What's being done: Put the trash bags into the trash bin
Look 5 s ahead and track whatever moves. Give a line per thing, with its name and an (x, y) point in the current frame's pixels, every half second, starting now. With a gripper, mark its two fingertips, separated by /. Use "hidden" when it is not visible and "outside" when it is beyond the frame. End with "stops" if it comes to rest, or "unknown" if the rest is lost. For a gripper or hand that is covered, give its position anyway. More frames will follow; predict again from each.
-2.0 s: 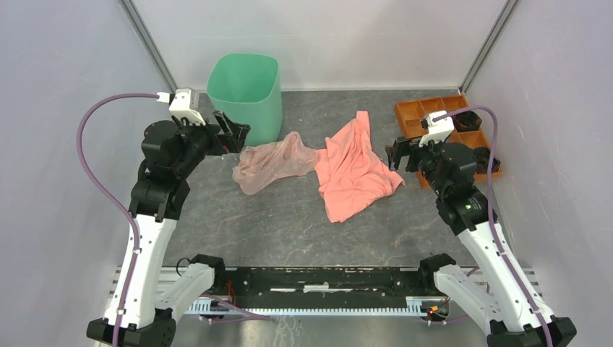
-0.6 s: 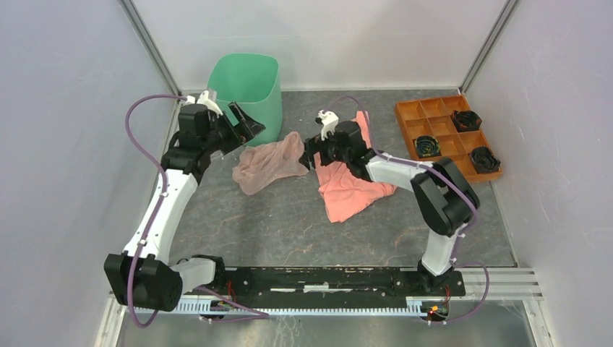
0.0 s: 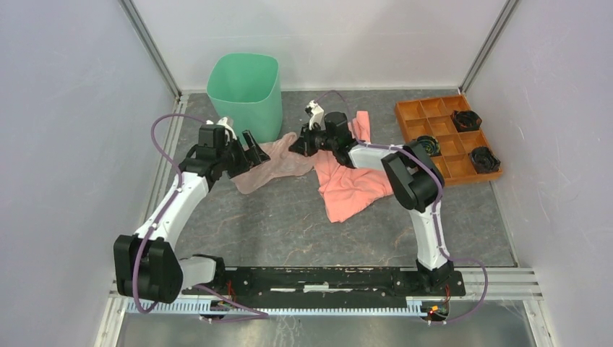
translucent pink trash bag: (273, 163) (282, 172) (291, 183) (300, 193) (304, 192) (312, 198) (313, 202) (314, 200) (307, 203) (300, 206) (296, 207)
robot's left gripper: (250, 167)/(268, 158) (254, 165)/(272, 160) (294, 195)/(314, 201) (299, 195)/(315, 208) (297, 185)/(297, 185) (295, 203)/(295, 203) (298, 203)/(298, 203) (298, 209)/(298, 209) (278, 191)/(300, 203) (280, 195)/(302, 198) (282, 201)/(306, 202)
robot's right gripper: (291, 148)/(291, 148) (307, 155)/(307, 155) (316, 180)/(316, 180) (317, 184)/(317, 184) (321, 176)/(335, 174) (332, 169)/(347, 154) (324, 191)/(331, 185) (318, 181)/(318, 181) (311, 180)/(311, 179) (303, 189)/(307, 178) (316, 177)/(333, 165)

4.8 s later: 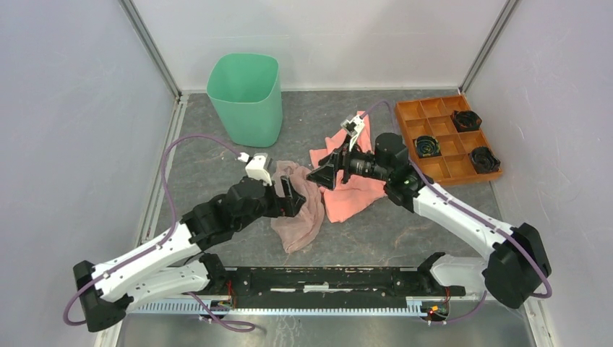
translucent pink trash bag: (297, 207) (296, 206) (294, 206) (293, 202) (292, 197) (290, 181) (281, 177) (274, 186) (278, 192) (284, 194) (298, 189)
robot's left gripper: (279, 196)/(304, 198) (285, 208)/(293, 208) (286, 215)/(286, 215) (281, 212)/(281, 212) (280, 211)/(280, 211) (243, 192)/(243, 192) (216, 192)/(216, 192) (213, 192)/(213, 192) (284, 163)/(284, 163) (295, 156)/(295, 156) (305, 156)/(305, 156)
robot's right gripper: (308, 176)/(319, 163) (306, 199)/(322, 187) (295, 221)/(307, 206) (303, 221)/(315, 202) (303, 213)/(303, 213) (330, 168)/(330, 168) (328, 171)/(328, 171) (317, 179)/(317, 179) (308, 185)/(320, 178) (329, 198)/(341, 175) (306, 183)/(313, 171)

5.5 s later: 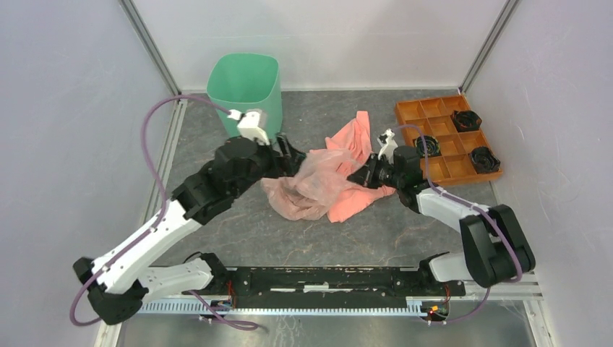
translucent pink trash bag: (311, 185) (314, 186) (315, 188) (316, 185) (314, 172) (313, 158) (316, 139) (316, 149) (316, 140) (312, 146) (306, 163)
robot's left gripper: (280, 153)/(303, 154) (258, 167)/(271, 161) (272, 183)/(278, 179) (266, 181)/(276, 175) (272, 181)/(272, 181) (266, 163)/(266, 163) (263, 125)/(263, 125) (254, 85)/(254, 85) (275, 162)/(275, 162) (265, 195)/(265, 195) (243, 117)/(243, 117)
robot's right gripper: (347, 178)/(347, 178) (356, 187)/(356, 187) (355, 187)/(355, 187) (354, 186)/(354, 186) (353, 186)/(353, 186) (355, 170)/(355, 170) (391, 116)/(391, 116) (380, 89)/(380, 89) (351, 151)/(351, 151) (350, 194)/(350, 194) (389, 112)/(389, 112)

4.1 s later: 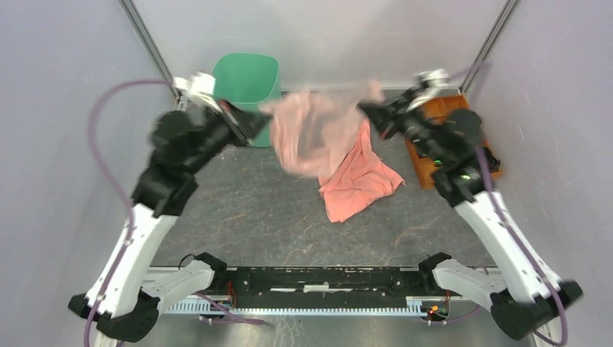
translucent pink trash bag: (316, 131) (311, 149) (305, 167) (302, 114) (310, 152) (279, 106) (274, 118) (281, 159) (289, 197) stops
robot's left gripper: (271, 117)/(271, 117) (264, 203)/(264, 203) (253, 143)/(253, 143) (259, 104)/(259, 104) (254, 202)/(254, 202) (219, 116)/(219, 116) (238, 164)/(238, 164) (229, 163)/(229, 163) (278, 143)/(278, 143) stops
robot's right gripper: (359, 104)/(359, 104) (355, 206)/(355, 206) (359, 131)/(359, 131) (340, 93)/(340, 93) (331, 203)/(331, 203) (354, 105)/(354, 105) (330, 174)/(330, 174) (326, 161)/(326, 161) (291, 162)/(291, 161) (278, 174)/(286, 155) (256, 167)/(277, 151)

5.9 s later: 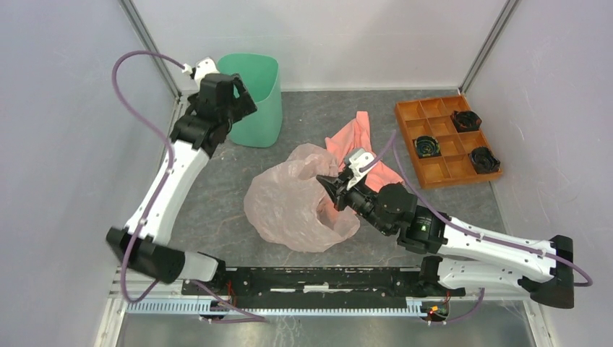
translucent pink trash bag: (300, 200) (303, 200) (306, 200) (309, 199) (340, 173) (381, 135) (268, 128) (271, 134) (273, 141) (274, 147) (273, 149)
green trash bin: (246, 99) (246, 99) (249, 109) (251, 121) (255, 152) (264, 182) stops
robot's left gripper: (220, 113)/(246, 101) (209, 100)/(226, 86) (217, 108)/(224, 101) (214, 116)/(214, 116) (207, 159)/(207, 159) (218, 167)/(223, 165) (201, 168)/(215, 164) (174, 179)/(189, 172) (178, 130)/(202, 123) (247, 155)/(255, 153) (256, 169)/(267, 165)
robot's right gripper: (318, 174)/(318, 174) (326, 175)/(326, 175) (330, 176)/(330, 176) (334, 174)/(334, 174) (362, 136)/(362, 136) (295, 111)/(295, 111) (312, 66)/(312, 66) (324, 97)/(324, 97) (314, 104)/(314, 104) (307, 100)/(307, 100) (276, 105)/(276, 105)

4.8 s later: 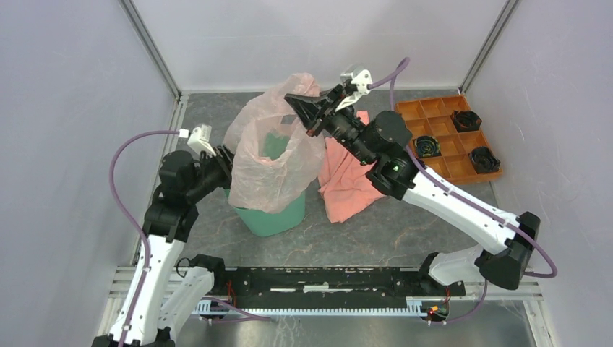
translucent pink trash bag: (274, 150) (272, 149) (261, 161) (262, 163) (262, 166) (263, 165) (266, 164) (267, 163) (267, 162) (265, 166) (261, 172)
robot's left gripper: (252, 164)/(259, 163) (240, 161)/(259, 157) (193, 165)/(219, 158) (187, 166)/(213, 158) (172, 179)/(197, 168) (177, 179)/(201, 169) (200, 175)/(221, 167) (223, 163)/(243, 155) (226, 165)/(243, 159) (242, 165)/(244, 165) (228, 166)/(228, 166)
robot's right gripper: (287, 94)/(287, 94) (269, 97)/(269, 97) (238, 139)/(238, 139) (242, 171)/(242, 171) (249, 181)/(249, 181) (242, 173)/(242, 173) (235, 177)/(245, 160) (253, 160)/(261, 148) (281, 150)/(301, 130) (282, 158)/(293, 145) (266, 172)/(268, 169)

